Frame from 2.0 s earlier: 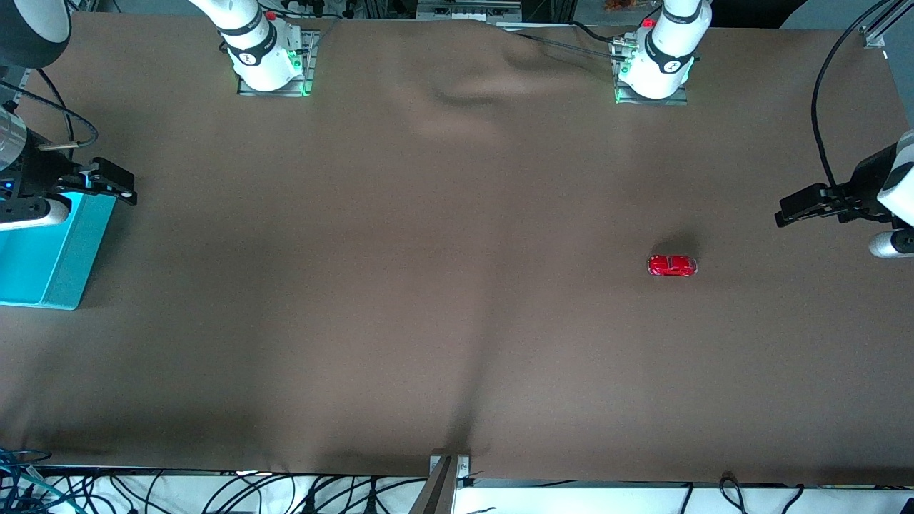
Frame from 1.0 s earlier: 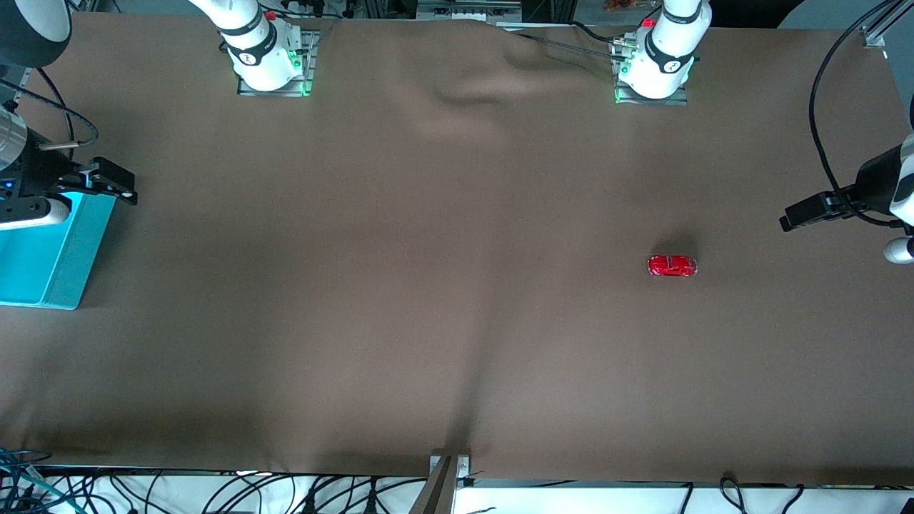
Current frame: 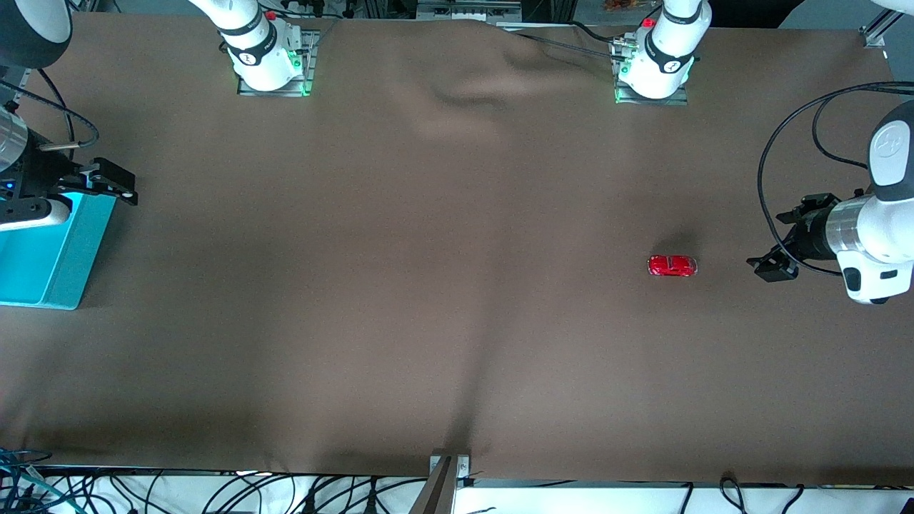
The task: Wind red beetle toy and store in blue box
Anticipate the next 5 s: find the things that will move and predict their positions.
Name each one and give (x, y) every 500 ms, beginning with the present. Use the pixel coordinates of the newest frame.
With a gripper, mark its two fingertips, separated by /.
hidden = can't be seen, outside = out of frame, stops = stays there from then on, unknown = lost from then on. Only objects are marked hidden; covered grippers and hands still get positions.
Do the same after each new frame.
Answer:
red beetle toy car: (673, 266) (673, 266) (673, 266) (673, 266) (673, 266) (673, 266) (673, 266) (672, 265) (660, 266) (636, 269) (631, 267)
robot's left gripper: (750, 262)/(777, 221) (732, 273)/(746, 231) (709, 276)/(712, 236) (689, 272)/(689, 234) (689, 275)/(685, 237) (684, 279)/(679, 242) (681, 282)/(675, 247) (676, 276)/(673, 254) (670, 277)/(667, 259) (637, 280)/(636, 262) (634, 277)/(633, 259)

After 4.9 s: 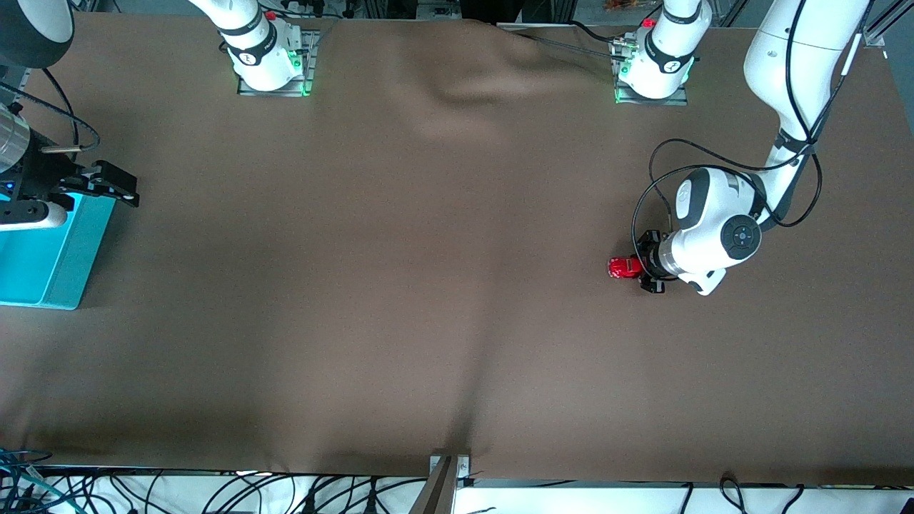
red beetle toy car: (631, 267) (633, 267) (641, 267) (653, 269) (660, 270) (668, 270) (673, 270) (678, 271) (682, 275) stops
robot's left gripper: (634, 277)/(633, 259) (635, 277)/(634, 259) (644, 278)/(642, 260) (657, 279)/(655, 261) (663, 280)/(662, 262) (672, 280)/(671, 262) (677, 281)/(676, 263) (681, 281)/(680, 263) (691, 290)/(689, 267) (696, 299)/(692, 262) (687, 292)/(685, 267)

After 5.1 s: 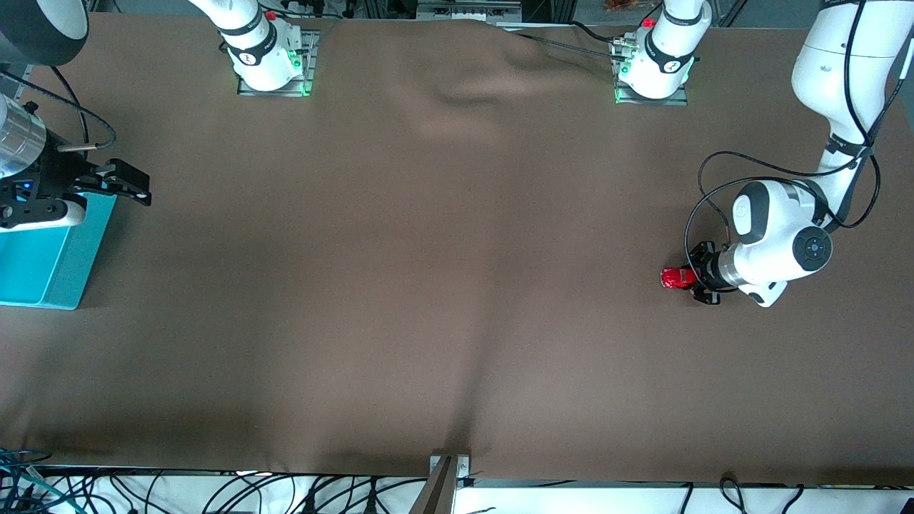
red beetle toy car: (684, 277) (671, 280) (646, 280) (650, 281) (667, 283) (678, 283) (688, 284) (695, 284) stops
robot's left gripper: (686, 289)/(684, 270) (672, 291)/(671, 273) (648, 290)/(646, 272) (652, 291)/(649, 273) (669, 292)/(667, 275) (679, 293)/(677, 275) (689, 293)/(687, 276) (698, 294)/(696, 276) stops

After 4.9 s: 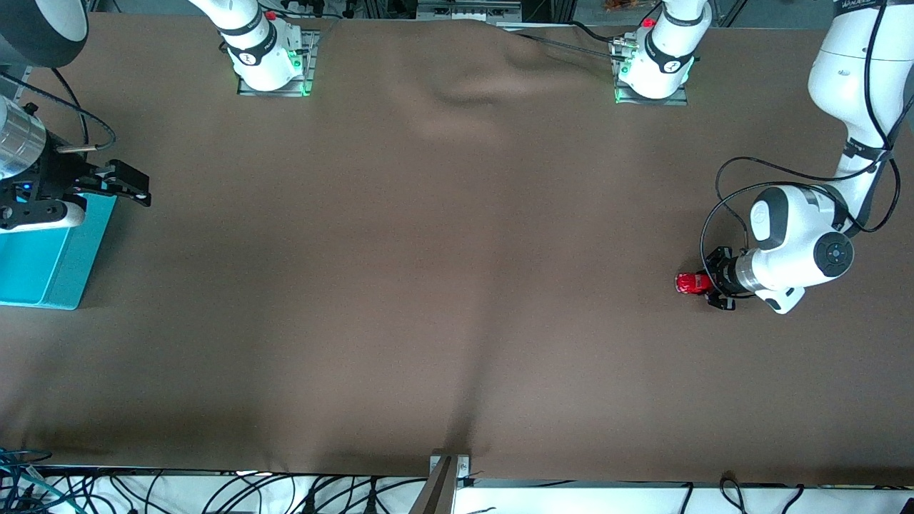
red beetle toy car: (698, 284) (698, 284) (640, 278) (491, 270) (344, 264) (256, 263) (207, 263) (199, 263) stops
robot's left gripper: (701, 294)/(700, 276) (700, 296)/(699, 272) (701, 299)/(699, 267) (711, 309)/(708, 277) (726, 315)/(728, 281) (750, 306)/(768, 272) (789, 300)/(822, 270) (812, 285)/(858, 262) (806, 269)/(860, 255) (818, 252)/(877, 249) (817, 246)/(876, 246)
robot's right gripper: (87, 206)/(145, 200) (88, 206)/(146, 201) (88, 206)/(146, 201) (88, 206)/(146, 201) (89, 207)/(147, 201) (89, 207)/(147, 201) (89, 206)/(147, 201) (92, 209)/(150, 204) (92, 209)/(150, 204) (74, 210)/(132, 208) (78, 215)/(133, 216)

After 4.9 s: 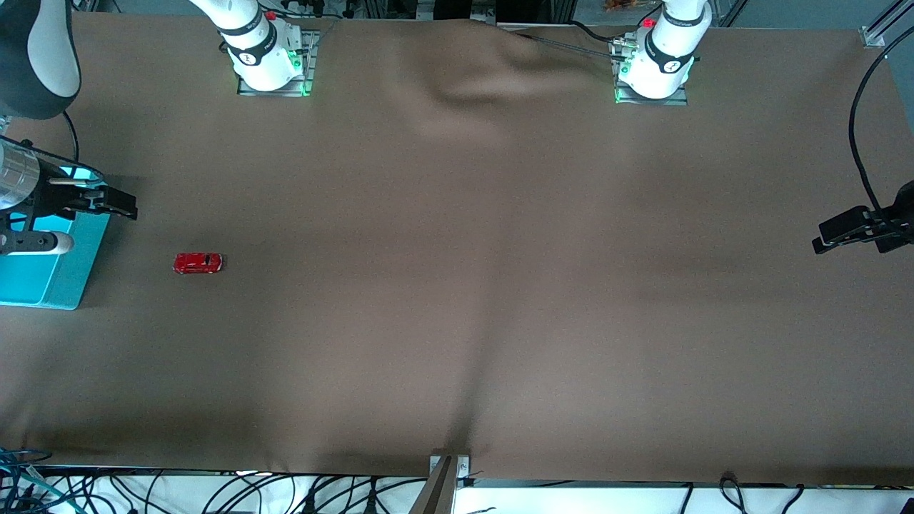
robot's right gripper: (77, 214)/(132, 214) (87, 228)/(137, 236) (103, 235)/(145, 253) (130, 239)/(160, 267) (152, 243)/(168, 277) (163, 246)/(171, 281) (176, 248)/(181, 283) (183, 248)/(187, 282) (186, 249)/(188, 280) (188, 258)/(189, 274) (188, 258)/(189, 274)

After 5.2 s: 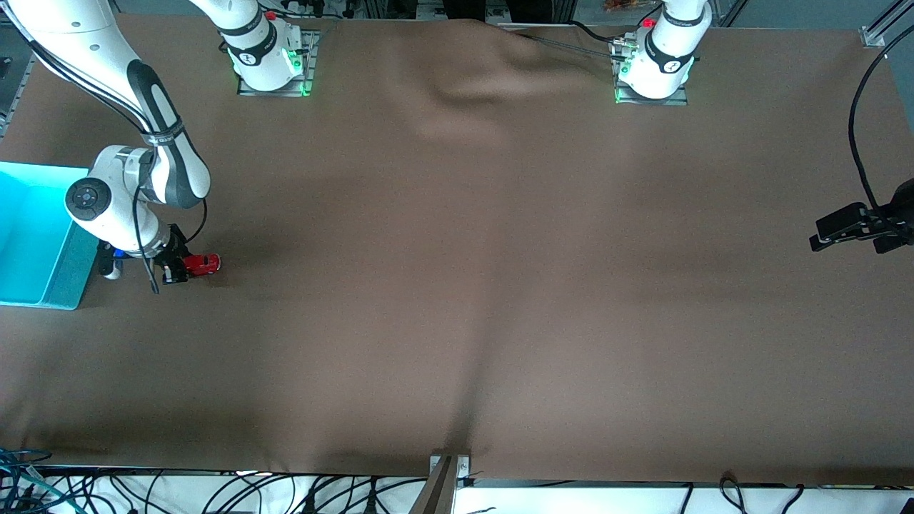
red beetle toy car: (197, 266) (193, 266) (190, 251) (166, 231) (141, 227) (113, 221) (67, 210) (42, 202) (16, 201) (13, 212) (19, 218)
robot's right gripper: (188, 259)/(188, 275) (184, 260)/(185, 276) (178, 247)/(183, 263) (152, 231)/(164, 244) (131, 228)/(146, 238) (100, 221)/(117, 229) (49, 212)/(70, 218) (31, 206)/(53, 210) (4, 204)/(27, 208) (3, 215)/(25, 218) (18, 225)/(38, 228)

